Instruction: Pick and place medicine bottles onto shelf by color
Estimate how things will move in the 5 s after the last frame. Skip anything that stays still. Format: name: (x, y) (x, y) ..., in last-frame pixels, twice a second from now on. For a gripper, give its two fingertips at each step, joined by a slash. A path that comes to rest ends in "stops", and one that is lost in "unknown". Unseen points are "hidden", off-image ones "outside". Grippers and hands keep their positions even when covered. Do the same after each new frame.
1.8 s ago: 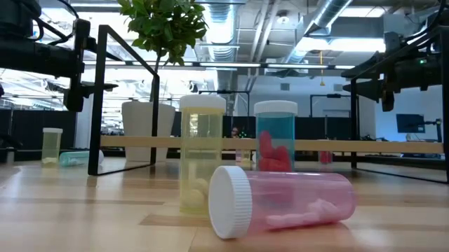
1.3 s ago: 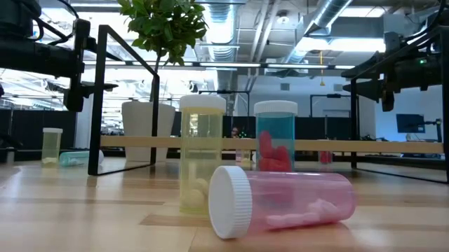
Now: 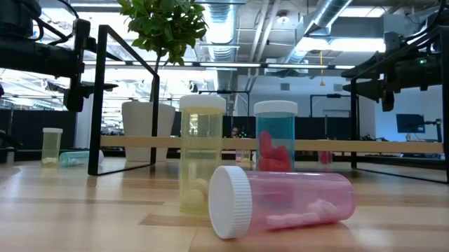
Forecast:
robot's left gripper: (121, 87)/(125, 65) (120, 87)/(124, 65) (113, 90)/(119, 69) (126, 73)/(127, 49) (126, 17)/outside (129, 39)/(131, 18) (130, 24)/outside (75, 40)/(66, 19) (20, 42)/(14, 28) outside (17, 64)/(20, 56)

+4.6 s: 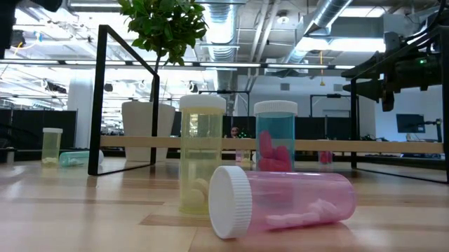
small yellow pill bottle: (51, 148) (51, 148) (51, 148) (51, 148) (51, 148) (51, 148) (51, 148) (51, 148) (51, 148) (50, 148) (58, 131)
robot's left gripper: outside (35, 64)/(39, 57) (51, 66)/(47, 61) (43, 67)/(42, 64) (35, 67)/(37, 63) (51, 70)/(50, 66) (56, 103)/(52, 103) (58, 118)/(58, 118) (55, 133)/(60, 132) stops

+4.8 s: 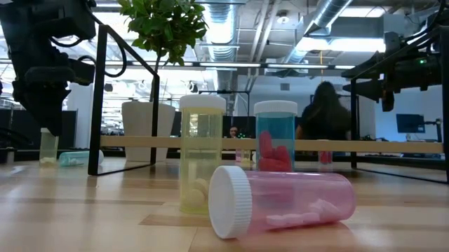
small yellow pill bottle: (49, 148) (72, 107) (100, 73) (144, 50) (170, 56) (179, 80) (188, 104) (194, 116) (197, 119) stops
robot's left gripper: (55, 136)/(57, 136) (69, 114)/(71, 113) (106, 60)/(107, 59) (147, 45)/(148, 43) (185, 44)/(187, 42) (197, 69)/(200, 67) (196, 107)/(196, 107) (196, 114)/(196, 113) (202, 114)/(201, 114) (202, 117)/(202, 117) (200, 106)/(200, 104)

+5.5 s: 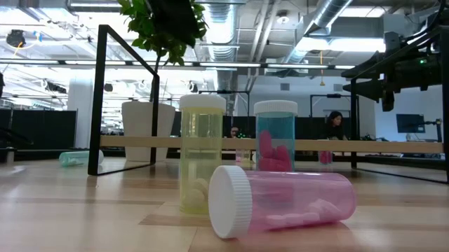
teal bottle with white pills: (81, 158) (81, 158) (81, 158) (81, 158) (81, 158) (81, 158) (74, 158) (71, 150) (100, 110) (127, 31) hidden
robot's left gripper: (193, 46)/(197, 36) (110, 37)/(117, 30) (77, 80)/(85, 76) (77, 129)/(88, 124) (77, 151)/(89, 146) (71, 163)/(84, 158) (71, 166)/(79, 165) (76, 158)/(82, 155) (100, 117)/(105, 111) (136, 35)/(137, 26) (157, 4)/outside
robot's right gripper: (341, 76)/(343, 89) (341, 76)/(343, 89) (341, 76)/(343, 89) (341, 76)/(343, 89) (341, 76)/(343, 89) (341, 76)/(343, 89) (341, 76)/(343, 89) (341, 76)/(343, 89) (341, 76)/(343, 89) (341, 72)/(342, 88) (356, 11)/(347, 33)

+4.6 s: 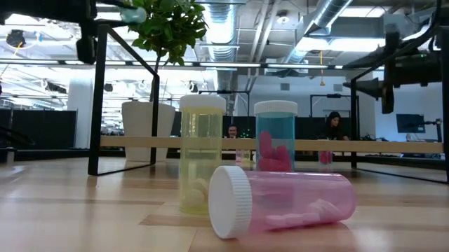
teal bottle with white pills: (132, 15) hidden hidden hidden hidden hidden hidden hidden hidden hidden (319, 98)
robot's left gripper: (139, 23)/(139, 14) outside outside outside outside outside outside outside outside outside outside
robot's right gripper: (341, 66)/(342, 83) outside/(349, 23) outside outside outside outside outside outside outside (317, 51)/(318, 58) (315, 99)/(316, 102)

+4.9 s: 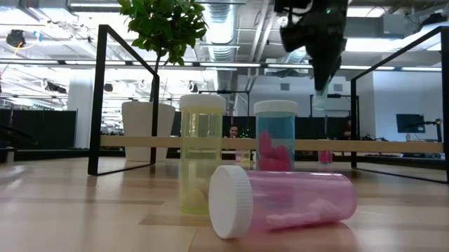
teal bottle with white pills: (321, 94) (314, 114) (307, 123) stops
robot's right gripper: (316, 91)/(318, 95) (314, 120)/(314, 121) (306, 121)/(305, 122) (305, 121)/(304, 123) (308, 125)/(306, 126) (311, 100)/(306, 105) (312, 93)/(310, 94) (315, 112)/(324, 111) (313, 125)/(328, 124) (314, 130)/(331, 128) (318, 139)/(335, 138)

